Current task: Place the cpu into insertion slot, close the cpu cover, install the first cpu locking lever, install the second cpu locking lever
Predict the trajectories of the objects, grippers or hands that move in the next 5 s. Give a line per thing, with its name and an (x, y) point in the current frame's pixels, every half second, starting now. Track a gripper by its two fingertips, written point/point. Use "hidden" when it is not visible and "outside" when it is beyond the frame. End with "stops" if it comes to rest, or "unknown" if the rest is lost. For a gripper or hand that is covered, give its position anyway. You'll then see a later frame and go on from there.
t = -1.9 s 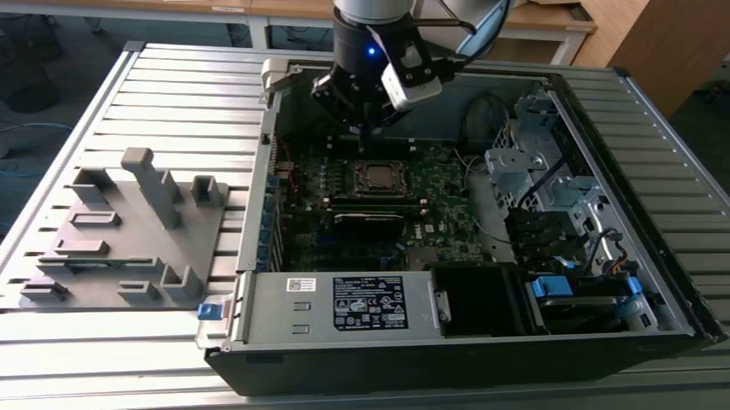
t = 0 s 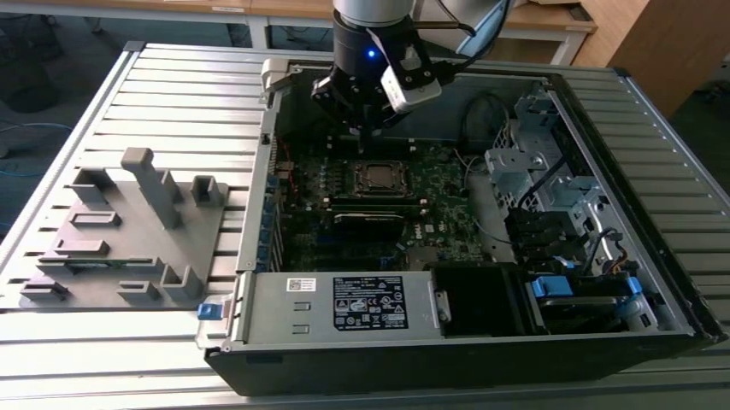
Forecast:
gripper: (368, 149)/(368, 149) (368, 150)/(367, 150) (368, 152)/(368, 152) (369, 153)/(369, 153) (369, 156)/(369, 156) (369, 156)/(369, 156) (369, 157)/(369, 157) (369, 160)/(368, 160) (368, 163)/(368, 163) stops

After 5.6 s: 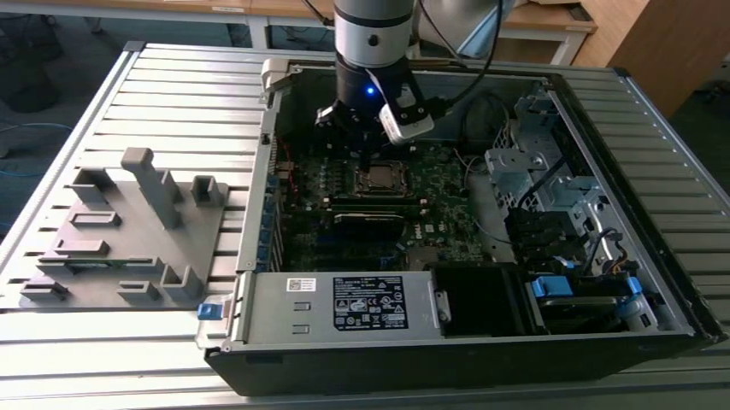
gripper: (368, 170)/(368, 170) (370, 170)/(370, 170) (372, 172)/(372, 172) (374, 174)/(374, 174) (376, 176)/(376, 176) (377, 180)/(377, 180) (376, 183)/(376, 183) (376, 183)/(376, 183) (375, 184)/(375, 184) stops

